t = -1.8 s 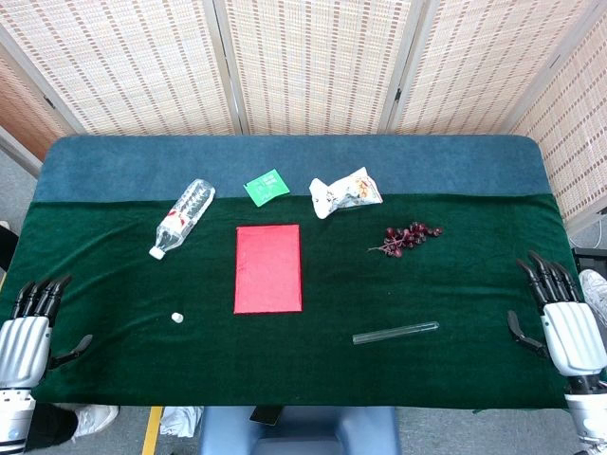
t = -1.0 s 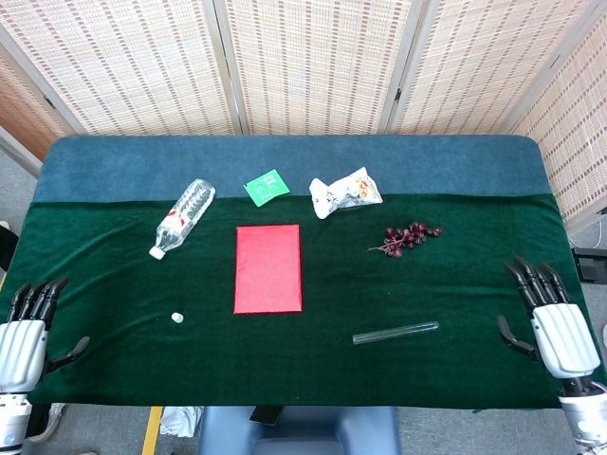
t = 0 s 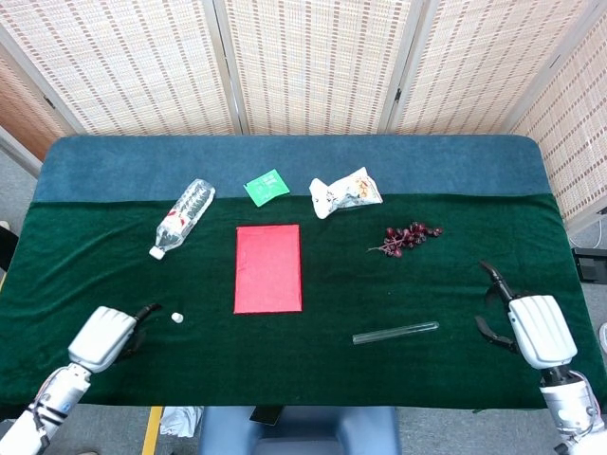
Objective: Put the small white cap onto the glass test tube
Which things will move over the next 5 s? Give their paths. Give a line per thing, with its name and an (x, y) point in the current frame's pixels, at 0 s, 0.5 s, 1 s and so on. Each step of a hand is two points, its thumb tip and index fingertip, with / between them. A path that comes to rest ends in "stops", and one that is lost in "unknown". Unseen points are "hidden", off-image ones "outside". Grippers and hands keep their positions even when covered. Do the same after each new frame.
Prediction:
small white cap: (177, 318) (178, 318) (177, 318) (168, 317) (164, 317) (165, 318) (155, 315) stops
left hand: (143, 334)/(159, 306) (169, 327)/(184, 312) (170, 327)/(184, 314) (160, 324)/(170, 314) (165, 324)/(179, 313) (160, 325)/(170, 316) (145, 325)/(157, 313) (141, 326)/(154, 307) (141, 330)/(154, 300) (153, 335)/(163, 297) (156, 323)/(160, 303)
right hand: (477, 318)/(482, 263) (478, 318)/(483, 262) (481, 318)/(486, 263) (479, 318)/(484, 262) (484, 317)/(490, 262) (482, 317)/(488, 261) (479, 317)/(486, 261) (482, 317)/(489, 261) (485, 317)/(493, 261) stops

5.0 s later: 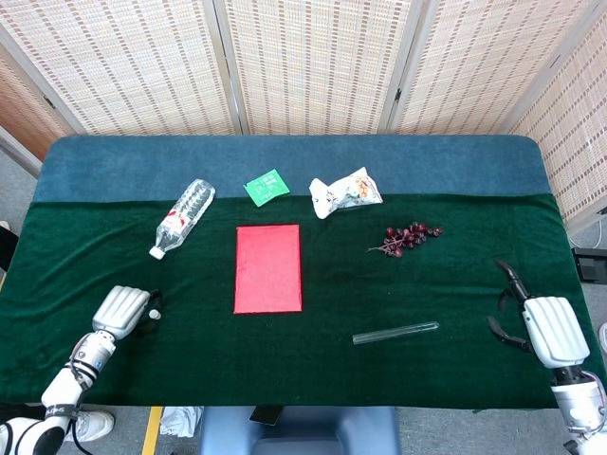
small white cap: (155, 314) (155, 314) (155, 313) (155, 312) (153, 312) (151, 313) (149, 316) (149, 318) (149, 319) (149, 315) (156, 295)
glass test tube: (396, 333) (396, 333) (396, 333) (396, 333) (396, 333) (396, 333) (396, 333) (396, 333) (396, 331) (394, 329) (378, 308)
left hand: (156, 323)/(160, 303) (156, 321)/(159, 305) (156, 320)/(159, 305) (156, 318)/(158, 305) (154, 318)/(157, 304) (151, 319)/(154, 305) (149, 322)/(151, 308) (149, 324)/(151, 310) (148, 325)/(150, 311) (148, 320)/(151, 307) (153, 300)/(155, 287)
right hand: (489, 318)/(497, 261) (488, 318)/(496, 261) (489, 317)/(497, 260) (488, 317)/(496, 260) (456, 330)/(451, 276) (423, 343)/(410, 297) (400, 347)/(388, 314) (399, 341)/(391, 318) (397, 337)/(393, 321) (396, 334)/(391, 321) (380, 314)/(377, 298)

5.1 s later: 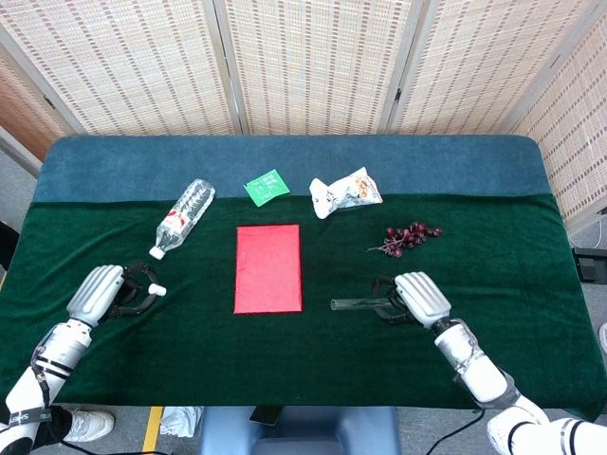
small white cap: (157, 290) (190, 279) (215, 288) (233, 292) (239, 287) stops
glass test tube: (375, 303) (317, 297) (296, 294) (290, 293) (287, 292) (285, 291) (285, 290) (285, 290) (284, 289) (280, 291) (279, 291)
left hand: (155, 296)/(156, 282) (185, 285)/(189, 272) (210, 294)/(214, 280) (228, 299)/(232, 284) (234, 295)/(238, 279) (237, 293)/(241, 278) (236, 293)/(240, 278) (234, 293)/(238, 278) (236, 294)/(240, 279) (238, 295)/(242, 280) (235, 294)/(246, 277)
right hand: (376, 309)/(374, 292) (316, 302)/(313, 289) (296, 300)/(292, 286) (287, 299)/(284, 285) (284, 299)/(282, 285) (283, 297)/(281, 284) (283, 297)/(280, 283) (282, 297)/(280, 282) (281, 296)/(278, 283) stops

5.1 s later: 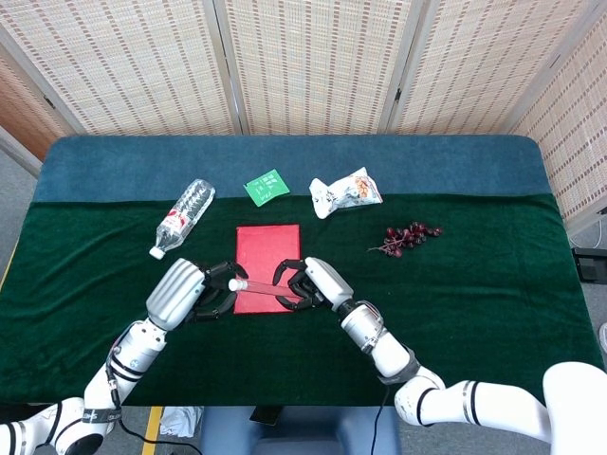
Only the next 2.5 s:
small white cap: (237, 284) (250, 299) (288, 320) (297, 331) stops
glass test tube: (279, 291) (290, 295) (328, 312) (335, 321) (336, 312) (336, 312)
left hand: (234, 294)/(247, 277) (216, 300)/(226, 251) (178, 292)/(183, 241) (169, 294)/(173, 242) (149, 290)/(150, 241) (82, 295)/(79, 253)
right hand: (277, 297)/(274, 283) (298, 301)/(295, 287) (334, 318)/(331, 304) (343, 322)/(339, 309) (367, 297)/(354, 275) (482, 277)/(472, 236)

